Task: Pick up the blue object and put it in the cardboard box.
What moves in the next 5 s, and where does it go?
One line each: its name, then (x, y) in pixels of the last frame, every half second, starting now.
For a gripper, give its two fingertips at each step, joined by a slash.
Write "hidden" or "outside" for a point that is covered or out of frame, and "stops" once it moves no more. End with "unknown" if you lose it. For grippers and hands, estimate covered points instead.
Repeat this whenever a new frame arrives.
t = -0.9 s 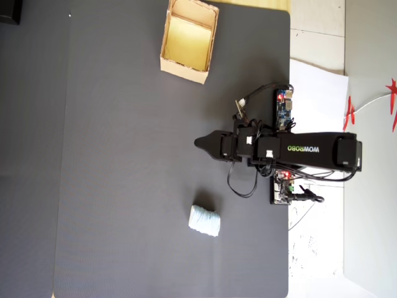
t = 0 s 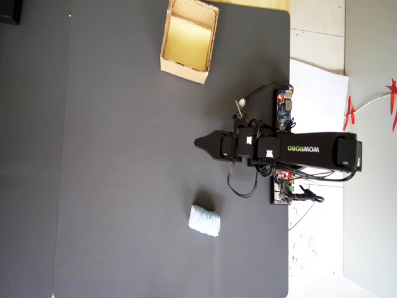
light blue yarn spool: (205, 221) (205, 221) (205, 221) (205, 221) (205, 221) (205, 221) (205, 221) (205, 220) (205, 217) (200, 209) (190, 187)
black robot gripper: (195, 143)/(198, 143) (195, 143)/(198, 143) (195, 147)/(198, 147) (197, 171)/(201, 169) (203, 206)/(208, 198) (196, 223)/(205, 207) (200, 229)/(210, 206) (207, 235)/(213, 209) (204, 232)/(211, 209) (197, 224)/(205, 206) (184, 200)/(194, 187)

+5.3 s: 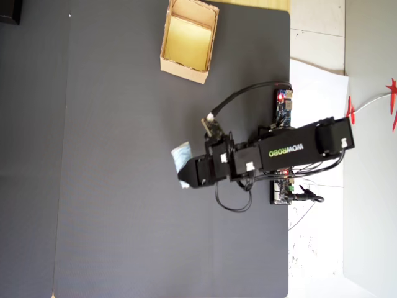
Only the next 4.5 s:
light blue yarn spool: (185, 165) (193, 141) (177, 69) (186, 31) (191, 25) stops
black robot gripper: (178, 176)/(187, 168) (185, 150)/(193, 146) (167, 67)/(178, 75) (178, 25)/(185, 38) (179, 38)/(185, 50) (176, 62)/(182, 71) (175, 93)/(180, 99) (182, 143)/(187, 144) (193, 148)/(197, 148) (194, 147)/(198, 148)

